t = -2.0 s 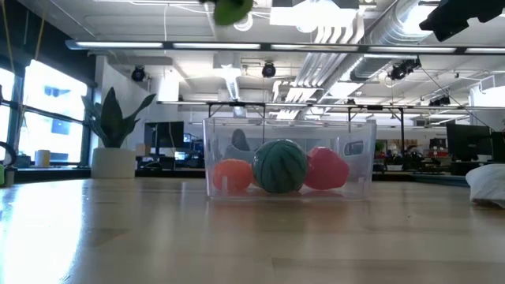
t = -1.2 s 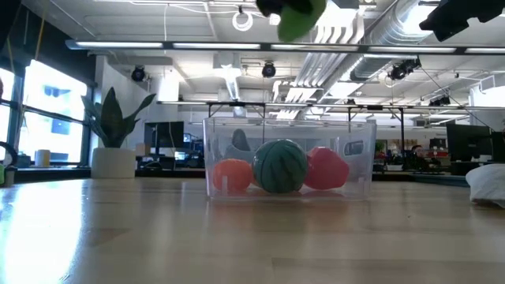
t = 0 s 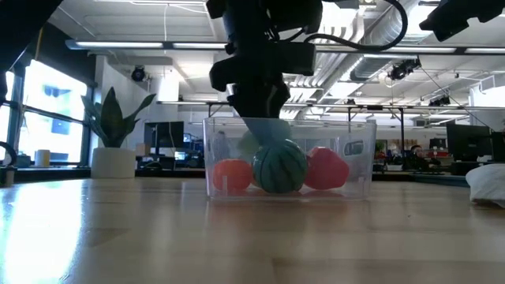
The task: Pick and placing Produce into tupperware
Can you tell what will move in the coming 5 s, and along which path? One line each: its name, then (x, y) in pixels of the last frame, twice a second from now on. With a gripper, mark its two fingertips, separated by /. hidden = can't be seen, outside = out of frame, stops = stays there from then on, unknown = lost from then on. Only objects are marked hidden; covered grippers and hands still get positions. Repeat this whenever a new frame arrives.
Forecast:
light green oval toy fruit: (264, 140) (264, 141) (259, 154) (259, 159) (258, 163) stops
clear plastic container: (290, 159) (290, 159) (290, 159) (285, 159) (280, 159) stops
striped toy watermelon: (280, 166) (280, 166) (280, 166) (297, 166) (313, 166) (327, 166) stops
orange toy fruit: (232, 175) (232, 175) (232, 175) (228, 175) (224, 176) stops
red toy pomegranate: (325, 168) (325, 168) (325, 168) (318, 168) (311, 169) (305, 169) stops
robot's left gripper: (274, 146)/(271, 148) (274, 146)/(269, 148) (272, 151)/(266, 154) (271, 158)/(264, 161) (284, 137)/(280, 139) (276, 118)/(271, 116) (258, 49)/(249, 35) outside outside outside outside

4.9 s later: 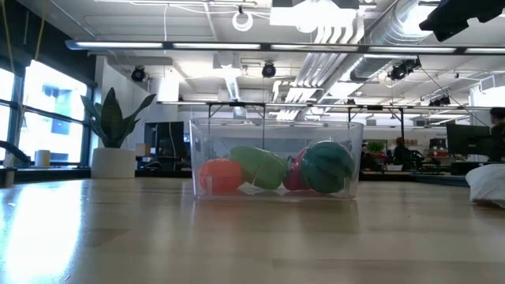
bright green textured toy vegetable: hidden hidden hidden hidden hidden hidden (2, 174) (17, 175) (31, 175) stops
robot's left gripper: outside outside outside/(47, 67) outside/(49, 111) outside/(19, 137) outside/(2, 172) outside/(19, 201) outside/(53, 213) (6, 198)/(61, 206) (21, 144)/(36, 150) (78, 115)/(22, 100)

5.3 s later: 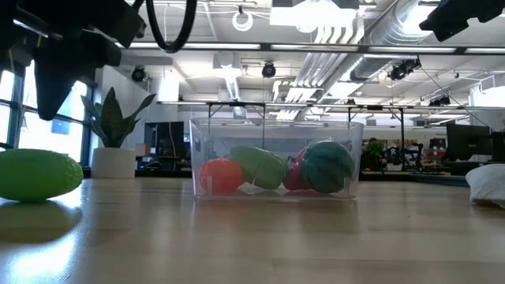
robot's left gripper: (69, 122)/(27, 123) (116, 91)/(96, 79) (103, 119)/(91, 104) (84, 146)/(69, 138) (80, 159)/(66, 155) (76, 185)/(58, 187) (76, 194)/(56, 201) (74, 195)/(52, 202) (74, 195)/(47, 202) (73, 194)/(54, 198) (71, 196)/(49, 201)

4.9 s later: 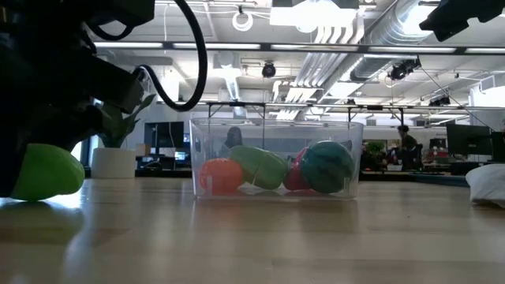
bright green textured toy vegetable: (44, 172) (44, 172) (66, 144) (154, 68) (233, 20) (268, 80) (273, 150) (270, 167) stops
robot's left gripper: (72, 196)/(50, 201) (74, 197)/(53, 201) (103, 174)/(84, 173) (164, 94)/(154, 87) (243, 40)/(247, 30) (269, 99)/(272, 93) (272, 134)/(272, 130) (272, 134)/(272, 130) (266, 133)/(266, 129) (261, 108)/(261, 103) (235, 65)/(235, 60)

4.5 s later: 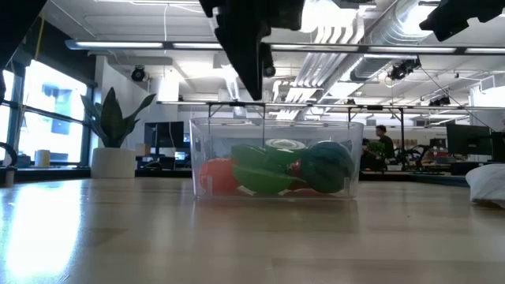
robot's left gripper: (261, 108)/(261, 103) (235, 65)/(235, 60) (220, 50)/(219, 44) (197, 1)/outside outside outside outside outside outside outside outside

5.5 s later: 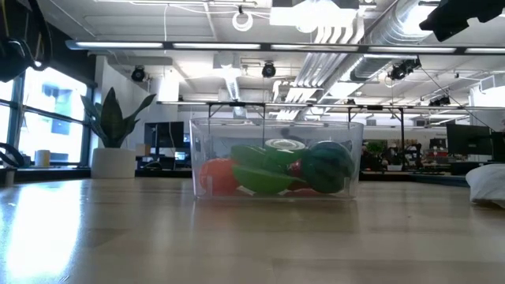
yellow toy produce: hidden hidden hidden hidden hidden hidden hidden hidden hidden (2, 158) (87, 79)
robot's left gripper: outside outside outside outside outside outside outside outside outside outside (96, 98)/(108, 97)

